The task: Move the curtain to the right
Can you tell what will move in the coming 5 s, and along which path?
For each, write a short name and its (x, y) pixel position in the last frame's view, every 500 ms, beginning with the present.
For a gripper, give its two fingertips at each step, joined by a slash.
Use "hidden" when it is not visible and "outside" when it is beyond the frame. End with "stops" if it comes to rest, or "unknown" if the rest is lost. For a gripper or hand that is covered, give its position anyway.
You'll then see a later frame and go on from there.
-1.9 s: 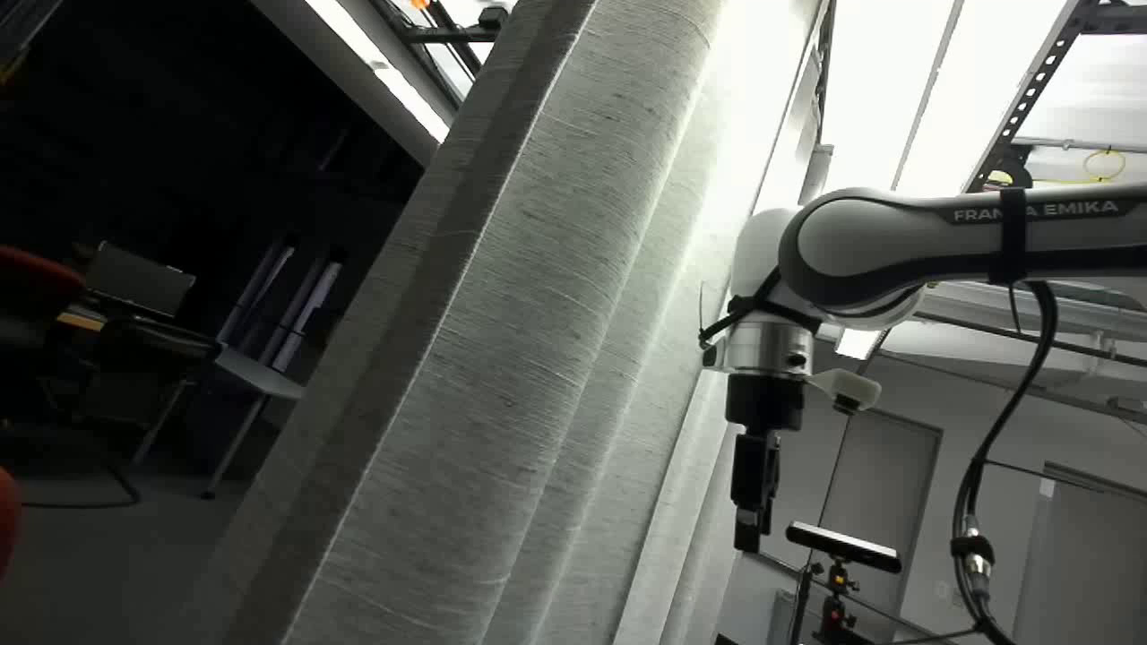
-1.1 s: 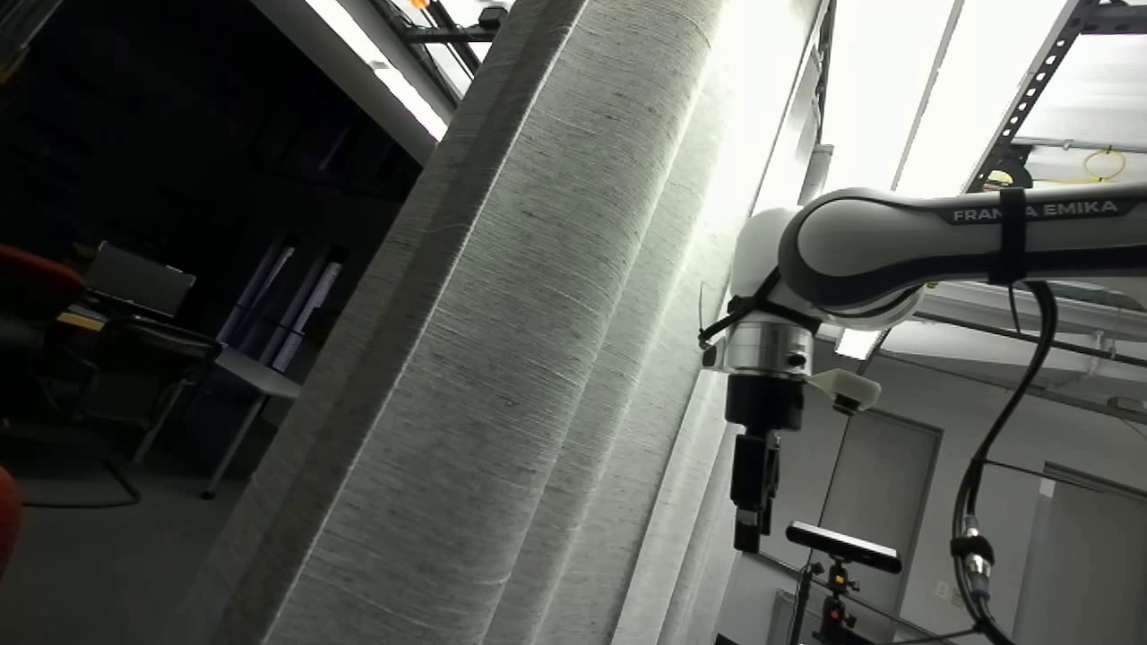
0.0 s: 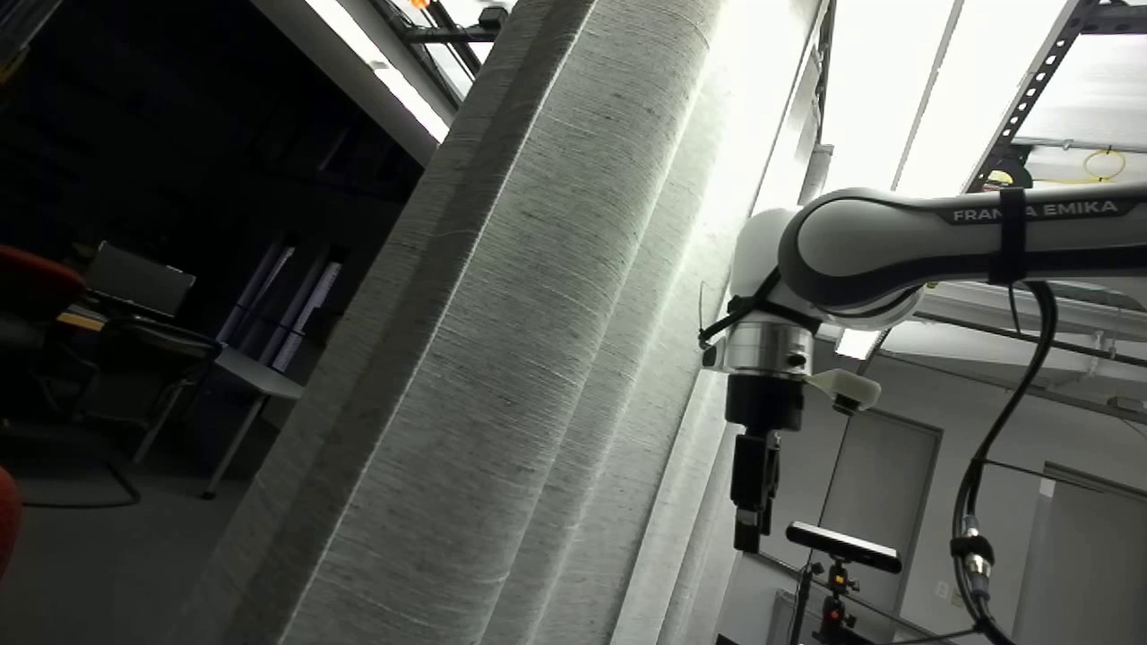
gray fabric curtain: (543, 348) (543, 348) (543, 348) (543, 348) (543, 348) (539, 348) (536, 348) (527, 348) (518, 348) (508, 348) (499, 348)
gripper: (759, 532)/(746, 550) (759, 532)/(746, 550) (759, 532)/(746, 550) (720, 517)/(707, 537) (661, 495)/(654, 525) (623, 477)/(624, 507) (620, 481)/(623, 512) (570, 440)/(572, 475) (502, 345)/(473, 352) (470, 231)/(418, 198) (484, 158)/(435, 104)

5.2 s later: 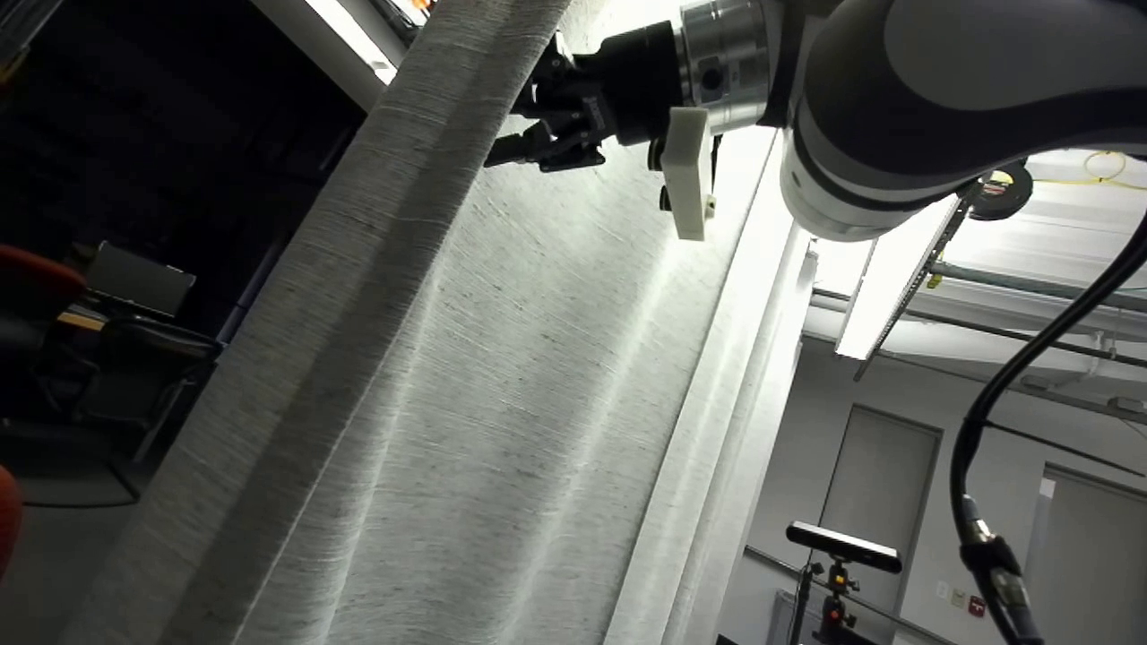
gray fabric curtain: (495, 348) (538, 361) (582, 374) (629, 372) (659, 363) (630, 355) (635, 370) (684, 366) (651, 368) (632, 373) (680, 373)
gripper: (482, 154)/(444, 114) (480, 166)/(474, 160) (508, 222)/(508, 221) (605, 290)/(604, 290) (638, 319)/(638, 319) (564, 292)/(563, 292) (641, 323)/(640, 323) (689, 354)/(688, 353) (590, 320)/(590, 319) (623, 333)/(623, 333) (705, 367)/(704, 367)

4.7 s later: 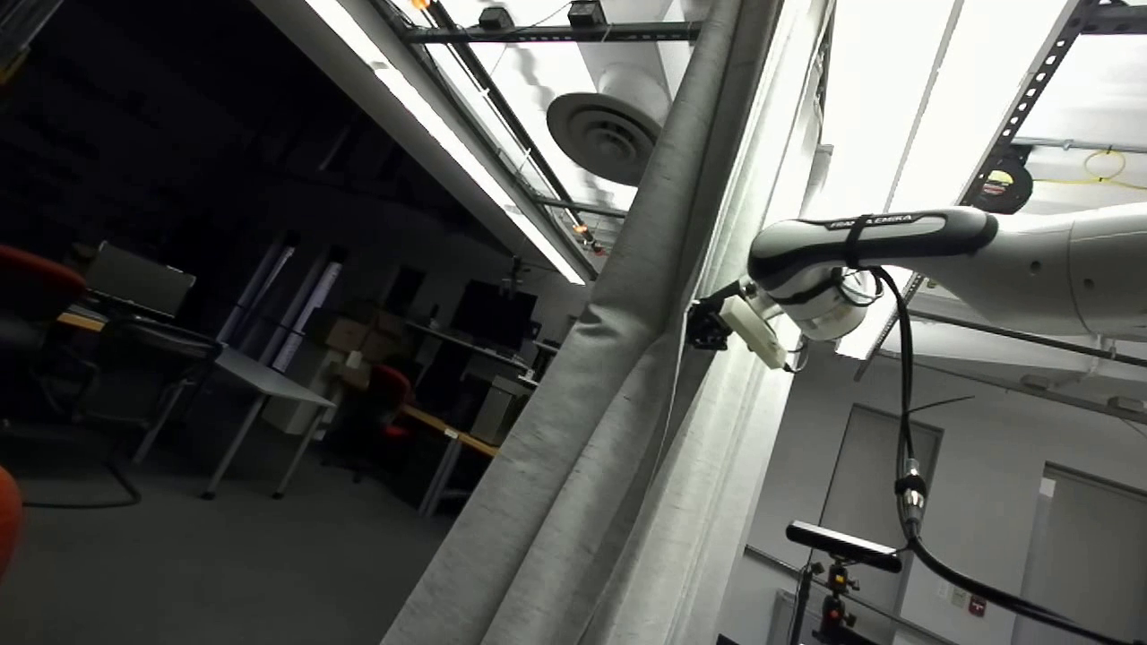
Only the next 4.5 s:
gray fabric curtain: (651, 382) (701, 366) (683, 346) (637, 359) (624, 357) (637, 357) (651, 357) (664, 357) stops
gripper: (666, 346)/(665, 345) (722, 372)/(722, 371) (656, 354)/(655, 354) (606, 334)/(605, 333) (615, 329)/(615, 329) (635, 336)/(633, 333) (642, 433)/(618, 412) (662, 439)/(625, 409) (667, 429)/(632, 403) (669, 429)/(635, 404)

